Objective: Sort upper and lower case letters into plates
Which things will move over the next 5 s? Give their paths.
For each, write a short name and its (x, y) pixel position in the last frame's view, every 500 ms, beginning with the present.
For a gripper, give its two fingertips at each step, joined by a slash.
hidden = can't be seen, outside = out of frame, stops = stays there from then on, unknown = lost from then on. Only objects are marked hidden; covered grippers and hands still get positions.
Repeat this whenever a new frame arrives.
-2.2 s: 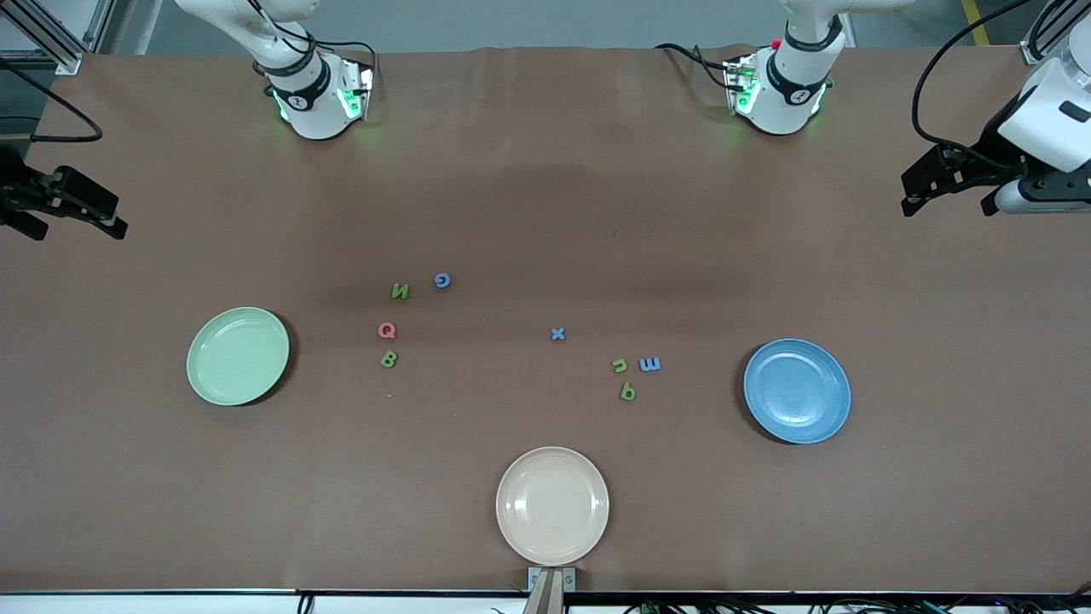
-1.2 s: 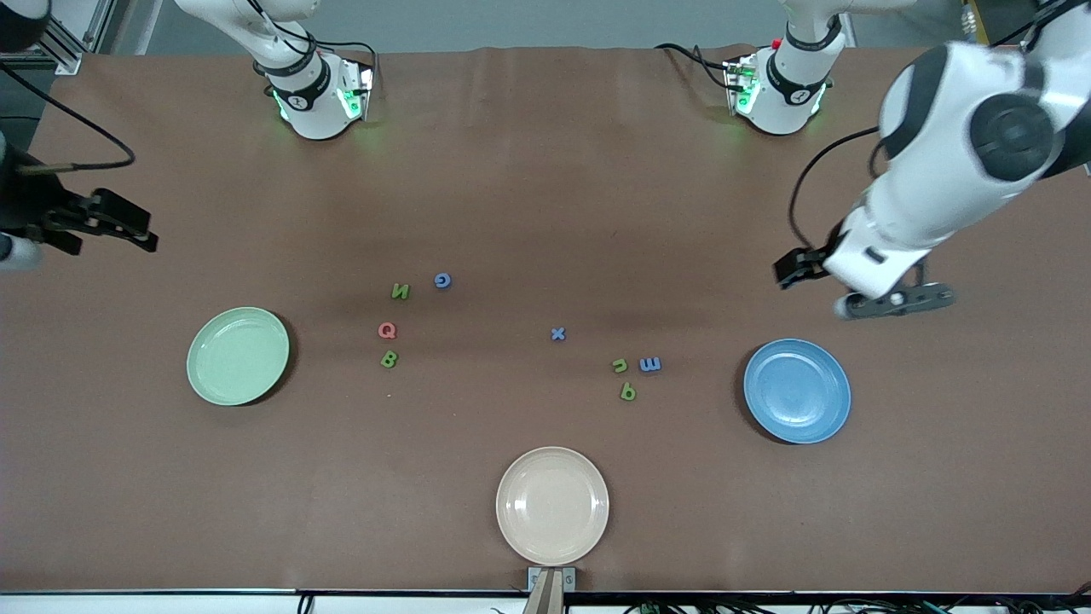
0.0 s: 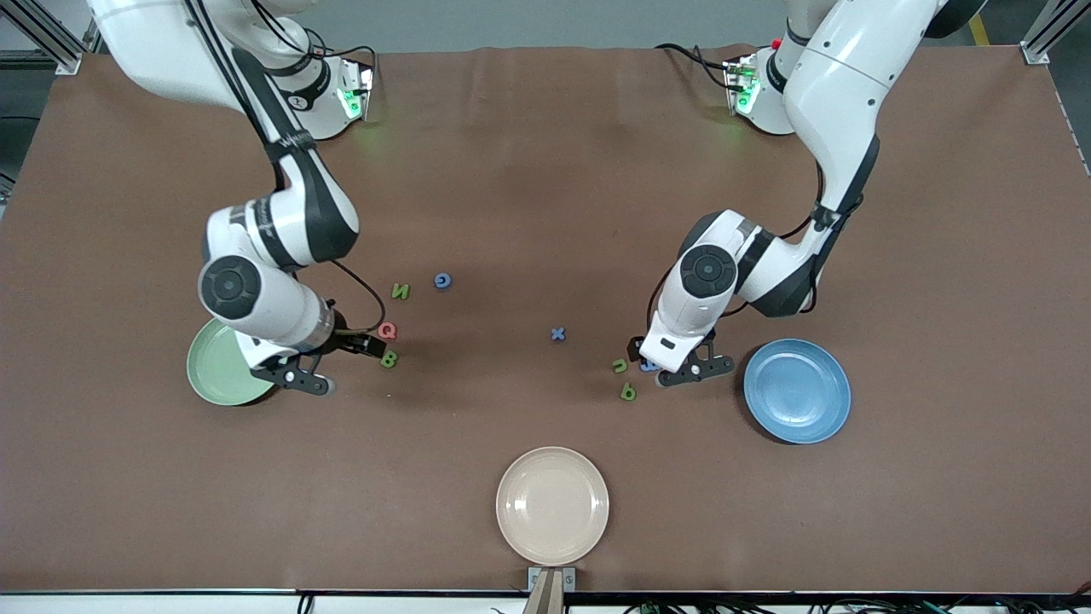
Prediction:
green letter B: (389, 358) (389, 358) hidden hidden hidden hidden hidden hidden hidden hidden (271, 346)
blue letter m: (649, 363) hidden hidden hidden hidden hidden hidden (791, 387) stops
robot's left gripper: (645, 357)/(687, 346) (640, 364)/(674, 357) (640, 366)/(670, 359) (647, 367)/(665, 363) (690, 385)/(708, 379) (784, 393)/(803, 387) (766, 387)/(807, 373) (650, 384)/(687, 358) (635, 403)/(660, 367) (620, 403)/(643, 368) (620, 405)/(641, 373)
robot's right gripper: (330, 340)/(376, 352) (355, 363)/(394, 374) (366, 361)/(397, 371) (374, 356)/(403, 366) (379, 357)/(401, 364) (386, 359)/(399, 363) (371, 349)/(384, 352) (254, 339)/(268, 339) (243, 344)/(256, 344) (254, 347)/(267, 346) (250, 347)/(278, 345)

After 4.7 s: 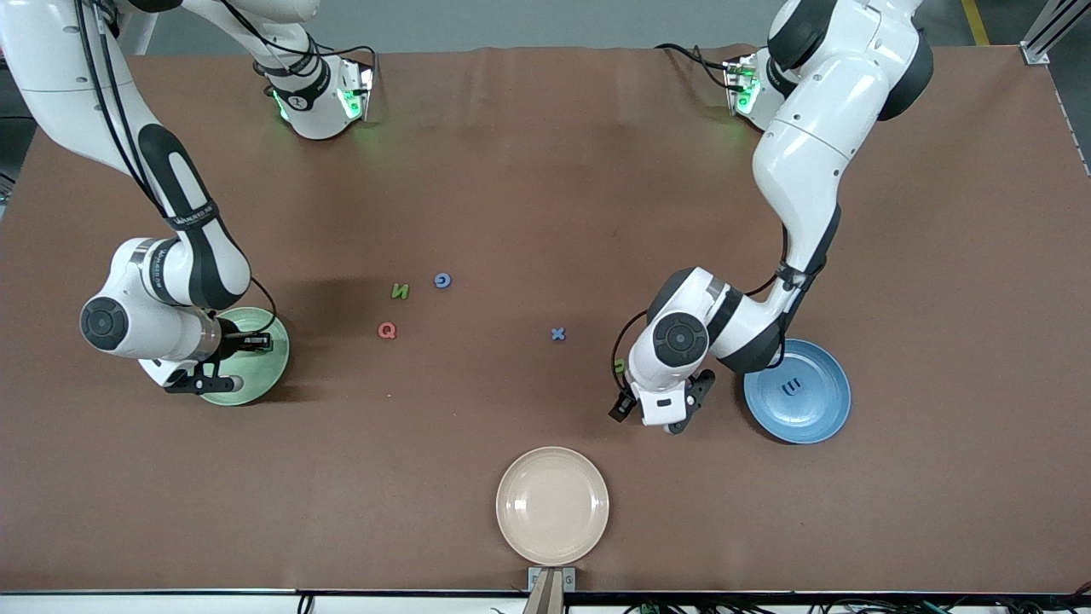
robot's left gripper: (622, 405)/(645, 370) (618, 403)/(638, 374) (625, 403)/(640, 380) (628, 398)/(637, 384) (636, 402)/(644, 392) (716, 408)/(727, 399) (768, 392)/(783, 386) (721, 391)/(765, 375) (651, 372)/(692, 351) (604, 369)/(640, 349) (612, 366)/(636, 352)
robot's right gripper: (257, 347)/(270, 346) (248, 343)/(290, 342) (319, 329)/(362, 340) (353, 329)/(391, 347) (366, 325)/(400, 342) (375, 324)/(400, 337) (380, 327)/(399, 336) (382, 328)/(398, 336) (370, 318)/(388, 325) (260, 331)/(280, 335) (228, 344)/(246, 345)

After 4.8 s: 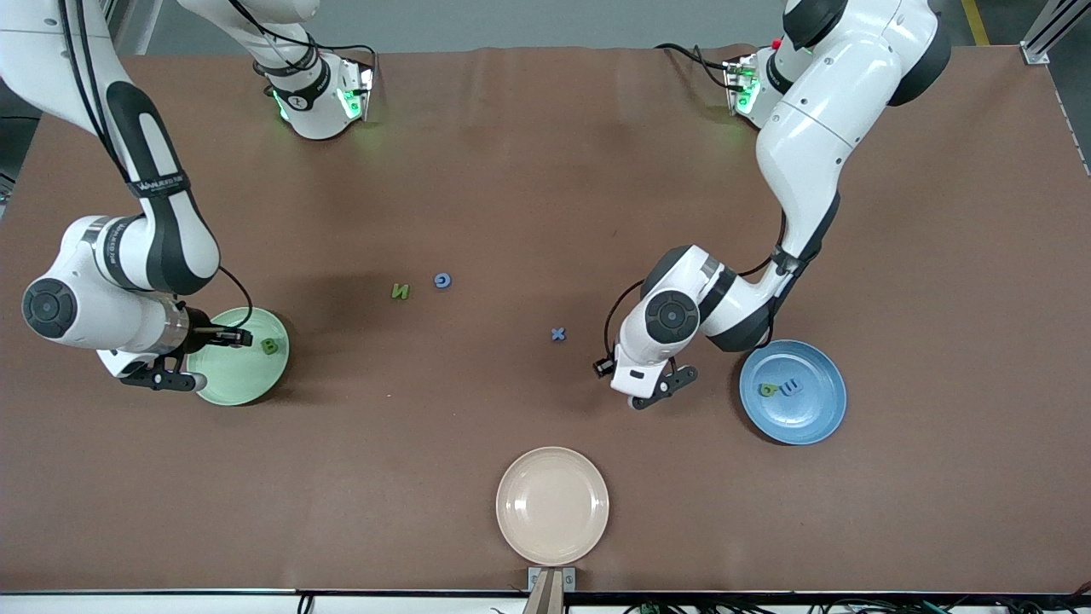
robot's left gripper: (608, 366)/(637, 350) (615, 365)/(635, 353) (626, 370)/(637, 363) (708, 406)/(719, 398) (785, 400)/(798, 396) (780, 401)/(821, 390) (680, 334)/(731, 315) (606, 294)/(650, 267) (568, 311)/(600, 277) (558, 331)/(574, 294) (564, 344)/(576, 309)
robot's right gripper: (230, 339)/(249, 341) (238, 344)/(256, 345) (230, 334)/(268, 335) (296, 309)/(341, 318) (353, 305)/(397, 311) (375, 296)/(418, 298) (374, 295)/(415, 298) (379, 294)/(413, 297) (385, 296)/(411, 297) stops

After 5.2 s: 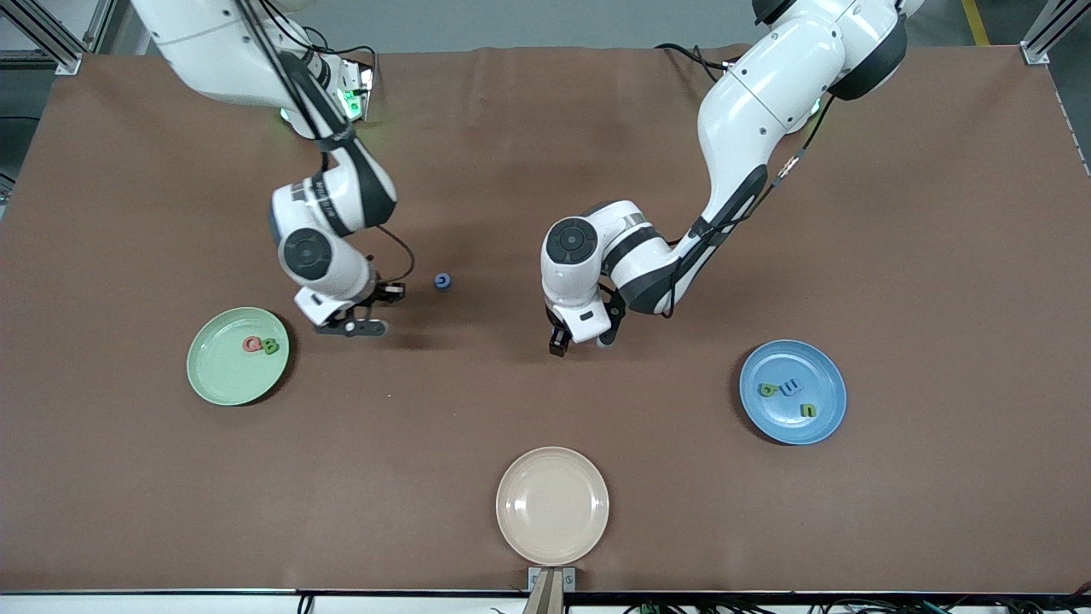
robot's left gripper: (565, 345)/(576, 312) (564, 342)/(574, 311) (558, 342)/(567, 314) (558, 341)/(566, 315) (558, 340)/(566, 316) (558, 334)/(562, 324) (563, 340)/(566, 329) (573, 352)/(575, 341) (585, 365)/(588, 354) (602, 367)/(605, 356) (624, 368)/(628, 356)
robot's right gripper: (372, 299)/(388, 299) (249, 330)/(265, 327) (217, 332)/(233, 329) (225, 337)/(241, 334) (227, 334)/(271, 327) (329, 301)/(374, 296) (404, 280)/(448, 276) (419, 285)/(461, 282) (423, 284)/(457, 282) stops

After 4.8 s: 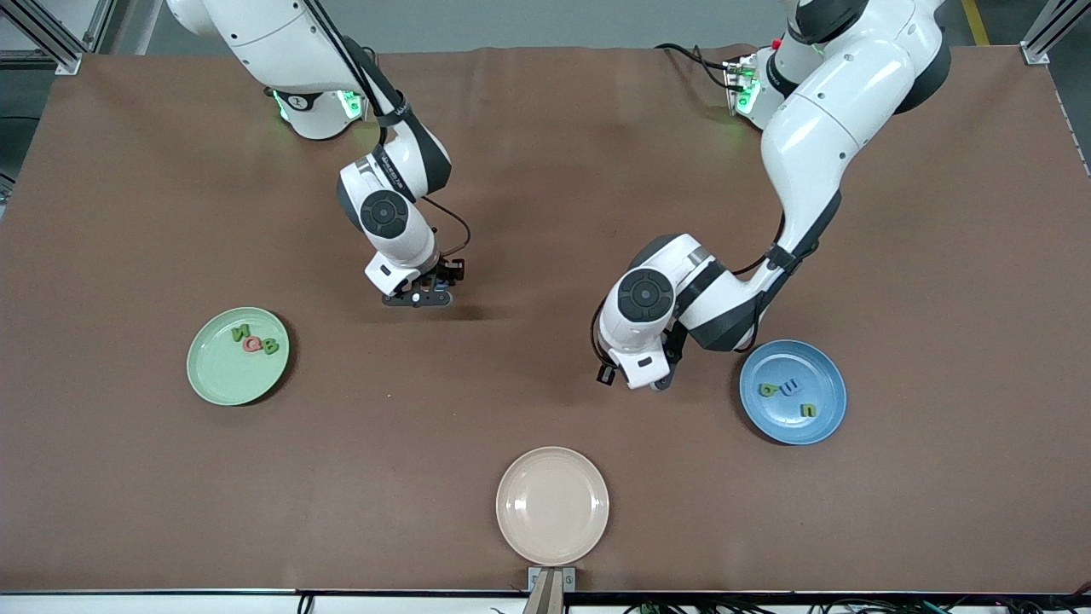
robot's left gripper: (611, 363)/(615, 351) (661, 375)/(667, 364) (728, 379)/(736, 369) (785, 383)/(797, 372) (792, 396)/(830, 367) (830, 399)/(883, 375) (869, 354)/(931, 333) (935, 267)/(1012, 257) (901, 202)/(972, 195) (895, 188)/(967, 185) (900, 183)/(974, 182)
robot's right gripper: (426, 281)/(453, 281) (433, 283)/(448, 282) (430, 288)/(445, 288) (315, 328)/(332, 327) (221, 349)/(239, 347) (215, 367)/(231, 364) (217, 373)/(239, 369) (200, 343)/(249, 341) (137, 226)/(200, 230) (16, 195)/(89, 206) (9, 224)/(84, 233)

